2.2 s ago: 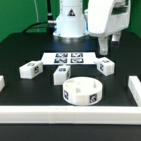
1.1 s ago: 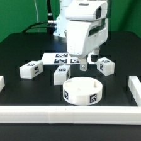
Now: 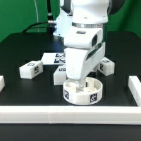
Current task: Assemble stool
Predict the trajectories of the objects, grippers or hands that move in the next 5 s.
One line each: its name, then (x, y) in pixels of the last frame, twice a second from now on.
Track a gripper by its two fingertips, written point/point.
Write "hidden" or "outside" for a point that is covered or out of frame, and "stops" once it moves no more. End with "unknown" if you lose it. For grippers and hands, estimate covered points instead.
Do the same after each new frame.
round white stool seat: (83, 91) (86, 88) (86, 88) (99, 92) (115, 96) (117, 98) stops
gripper: (84, 88)/(91, 78) (87, 85)/(91, 80) (87, 85)/(91, 80) (104, 87)/(108, 83) (116, 92)/(118, 87) (117, 95)/(119, 90) (117, 96)/(121, 88) (121, 88)/(125, 79) (116, 67)/(123, 61) (113, 67)/(121, 62) (103, 65)/(123, 61)

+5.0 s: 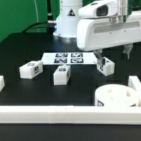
white stool leg: (105, 66) (105, 66) (105, 66) (105, 66) (105, 66) (105, 66) (105, 66) (106, 61) (107, 53) (109, 50) (111, 51)
gripper: (103, 65)/(123, 61) (103, 64)/(126, 61) (102, 63)/(124, 61) (100, 65)/(122, 62) (98, 65)/(119, 63) (97, 68)/(117, 65) (97, 69)/(117, 67) (102, 69)/(113, 68) (103, 66)/(114, 64) (105, 52)/(116, 51) (107, 51)/(120, 49)

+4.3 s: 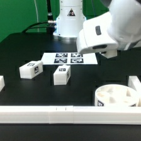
white stool leg: (108, 49) (110, 51) (113, 52) (121, 54) (123, 57) (127, 57) (128, 62) (130, 68) (131, 75) (127, 77) (128, 77)
gripper: (105, 52)/(116, 50) (106, 56)/(118, 54) (110, 51)/(123, 49) (114, 51)/(128, 48) (115, 53)/(129, 51) (120, 50)/(135, 48) (123, 55)/(139, 53) (127, 58)/outside (124, 68)/(140, 65) (121, 69)/(137, 66) (120, 69)/(137, 67)

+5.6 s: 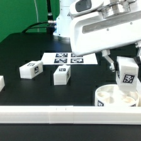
round white stool seat: (117, 99) (117, 99) (117, 99) (117, 99) (116, 98) (115, 97) (113, 98) (112, 98) stops
white stool leg: (127, 76) (128, 77) (130, 78) (132, 79) (132, 81) (131, 83) (128, 83) (124, 83) (123, 83) stops
gripper: (119, 70)/(135, 66) (119, 71)/(135, 67) (123, 72)/(139, 68) (123, 73)/(139, 69) (123, 76)/(139, 72) (124, 77)/(139, 73) (120, 76)/(135, 73) (118, 76)/(134, 73) (110, 77)/(140, 71) (111, 66)/outside (110, 66)/outside

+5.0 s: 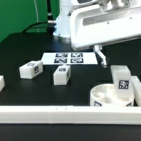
gripper: (110, 66)/outside (110, 63)/(140, 57) (115, 59)/outside (117, 60)/outside (124, 62)/(135, 56) (131, 63)/(137, 55) (135, 64)/(139, 54) (127, 75)/(127, 63) (126, 78)/(125, 66) (126, 79)/(123, 67) (127, 71)/(126, 67)

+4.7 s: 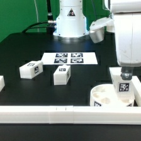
round white stool seat: (112, 99) (113, 99) (113, 99) (113, 99) (113, 99) (114, 99) (115, 99) (117, 99) stops
white stool leg: (122, 85) (122, 84) (122, 84) (122, 84) (122, 84) (122, 84) (123, 85) (125, 85) (128, 84) (128, 84) (127, 84)
gripper: (126, 77)/(124, 68) (128, 68)/(128, 68) (128, 68)/(128, 68) (127, 70)/(124, 61) (122, 79)/(120, 67) (122, 78)/(121, 70) (122, 77)/(122, 71) (122, 77)/(128, 71) (122, 76)/(135, 72) (120, 75)/(136, 73) (119, 74)/(136, 74)

